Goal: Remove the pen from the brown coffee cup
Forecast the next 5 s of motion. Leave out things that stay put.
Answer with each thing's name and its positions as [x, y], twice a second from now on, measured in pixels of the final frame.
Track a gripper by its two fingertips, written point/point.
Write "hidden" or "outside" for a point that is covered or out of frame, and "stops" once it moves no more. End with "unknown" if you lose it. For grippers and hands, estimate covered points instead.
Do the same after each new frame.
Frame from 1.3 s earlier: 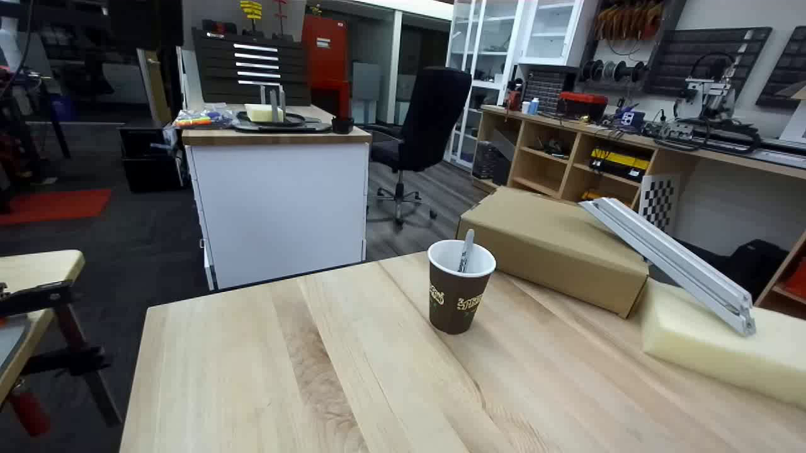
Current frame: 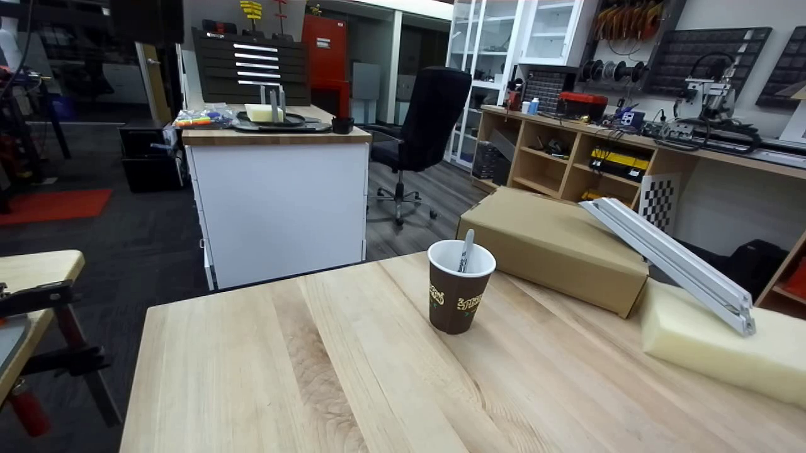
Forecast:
black robot gripper: outside outside [422, 10]/[528, 24] [430, 62]/[520, 82] [436, 113]/[516, 135] [433, 133]/[521, 149] [446, 167]/[518, 189] [449, 190]/[519, 215] [443, 199]/[510, 224] [438, 217]/[502, 244] [443, 225]/[506, 251]

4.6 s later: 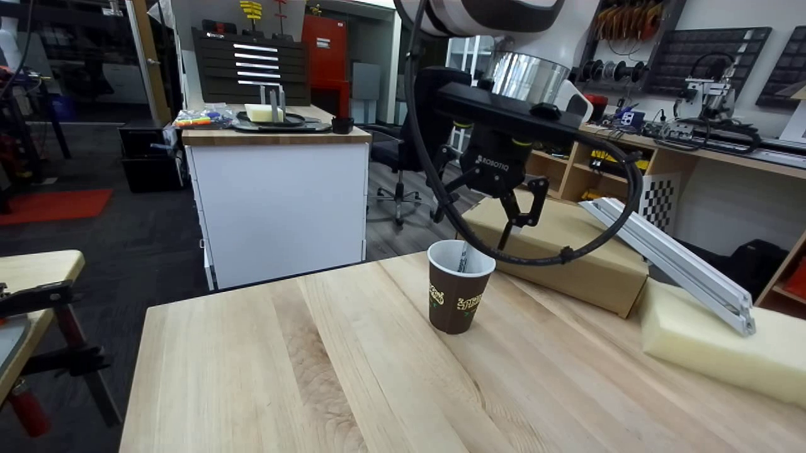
gray marker pen with black cap: [461, 276] [461, 276] [466, 277] [471, 279] [475, 281] [472, 265] [466, 235] [501, 205] [525, 210] [502, 263] [482, 294]
black robot gripper: [437, 221]/[500, 249] [444, 226]/[507, 252] [458, 233]/[502, 251] [472, 240]/[497, 250] [482, 245]/[492, 249] [481, 228]/[492, 233] [474, 199]/[486, 204] [510, 165]/[525, 169] [541, 163]/[559, 167] [539, 215]/[559, 221] [529, 241]/[547, 251]

